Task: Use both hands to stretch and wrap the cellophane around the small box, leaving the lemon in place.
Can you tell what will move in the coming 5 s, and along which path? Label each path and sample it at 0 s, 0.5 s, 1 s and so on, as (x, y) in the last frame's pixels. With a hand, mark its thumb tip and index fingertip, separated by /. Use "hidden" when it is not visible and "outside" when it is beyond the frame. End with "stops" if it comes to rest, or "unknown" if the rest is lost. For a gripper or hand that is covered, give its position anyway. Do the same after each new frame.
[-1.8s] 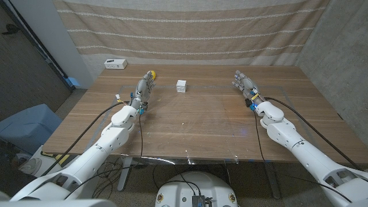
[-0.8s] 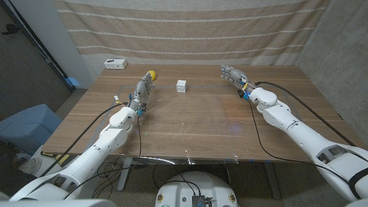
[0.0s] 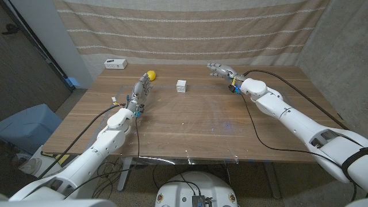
small white box: (182, 86) (182, 86) (182, 86) (182, 86) (182, 86) (182, 86) (182, 86) (182, 86) (182, 84) (184, 79) (193, 81)
right robot hand: (210, 74)/(208, 64) (204, 73)/(201, 65) (197, 72)/(194, 66) (190, 74)/(187, 68) (184, 78)/(182, 70) (183, 82)/(180, 73) (183, 85)/(178, 77) (184, 87)/(177, 79) (185, 85)/(177, 77) (186, 81)/(178, 72) (195, 83)/(188, 74)

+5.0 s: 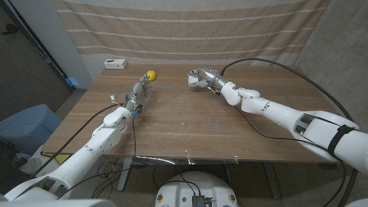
small white box: (193, 81) (189, 80) (189, 86) (190, 93) (189, 98) (186, 104) (186, 108) (187, 111) (188, 113) (190, 115) (191, 116)
right robot hand: (195, 83)/(188, 74) (192, 83)/(184, 73) (192, 88)/(184, 78) (192, 95)/(184, 85) (191, 100)/(184, 90) (188, 105)/(180, 95) (188, 110)/(181, 99) (189, 112)/(182, 102) (188, 114)/(185, 104) (187, 112)/(189, 100) (189, 104)/(193, 95)

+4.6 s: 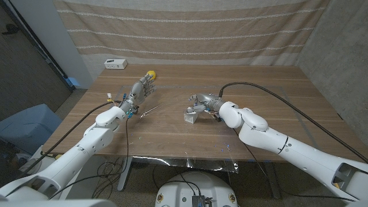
left robot hand: (148, 74)/(153, 75) (153, 77)/(156, 76) (150, 81)/(153, 80) (146, 89)/(151, 85) (147, 94)/(151, 88) (150, 98)/(151, 92) (153, 102)/(151, 95) stops
right robot hand: (187, 112)/(189, 99) (189, 102)/(194, 95) (198, 97)/(205, 91) (210, 98)/(220, 91) (216, 101)/(226, 94) (221, 104)/(231, 98) (227, 106)/(236, 101) (228, 107)/(237, 106) (228, 109)/(235, 111) (226, 109)/(229, 114) (225, 109)/(223, 117)

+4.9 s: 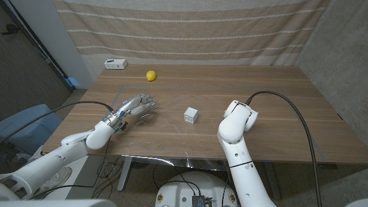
small white box: (191, 116) (191, 116) (191, 116) (191, 116) (191, 116) (192, 118) (192, 118) (191, 115) (191, 113) (190, 111) (185, 110)
clear cellophane sheet: (181, 126) (181, 126) (181, 126) (181, 126) (181, 126) (180, 128) (177, 127) (174, 125) (172, 123) (169, 122) (165, 121)
right robot hand: (225, 109)/(223, 117) (226, 107)/(226, 116) (226, 105)/(229, 116) (226, 103)/(230, 115) (221, 106)/(221, 115) (216, 118)/(213, 126) (213, 119)/(209, 125) (210, 111)/(206, 116) (206, 104)/(202, 109) (200, 101)/(196, 104) (195, 97)/(191, 101)

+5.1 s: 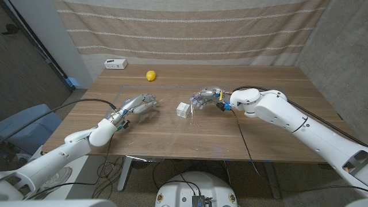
clear cellophane sheet: (164, 121) (162, 121) (160, 121) (158, 121) (157, 120) (157, 120) stops
left robot hand: (156, 102)/(155, 97) (156, 102)/(155, 97) (156, 102)/(155, 97) (156, 102)/(155, 97) (156, 101)/(155, 96) (154, 97)/(153, 93) (140, 81)/(141, 78) (130, 71)/(131, 67) (132, 73)/(133, 71) (138, 78)/(140, 76) (142, 79)/(145, 79)
right robot hand: (194, 96)/(190, 100) (189, 97)/(186, 101) (182, 92)/(179, 98) (176, 88)/(173, 96) (175, 88)/(171, 93) (174, 92)/(172, 94) (173, 98)/(171, 100) (173, 102)/(171, 102) (173, 103)/(171, 101) (178, 102)/(170, 97) (181, 107)/(172, 96)

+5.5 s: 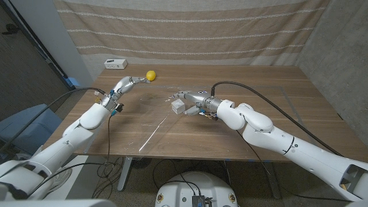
small white box: (178, 106) (178, 106) (178, 106) (178, 106) (178, 106) (178, 106) (179, 105) (180, 105) (184, 103) (187, 101) (189, 100)
clear cellophane sheet: (158, 117) (158, 117) (158, 117) (159, 117) (159, 117) (159, 117) (159, 116) (160, 115) (162, 113) (164, 109) (166, 106)
left robot hand: (146, 81)/(150, 82) (149, 82)/(154, 84) (151, 82)/(156, 86) (151, 83)/(158, 87) (151, 84)/(159, 88) (152, 85)/(160, 89) (152, 85)/(160, 90) (153, 86)/(160, 90) (154, 86)/(161, 91) (156, 86)/(162, 90) (156, 85)/(163, 89)
right robot hand: (185, 113)/(174, 95) (184, 120)/(172, 101) (181, 124)/(170, 108) (176, 128)/(160, 112) (172, 130)/(157, 115) (170, 131)/(155, 118) (171, 129)/(160, 121) (172, 128)/(166, 124) (176, 121)/(173, 119) (183, 112)/(179, 110) (186, 108)/(183, 105)

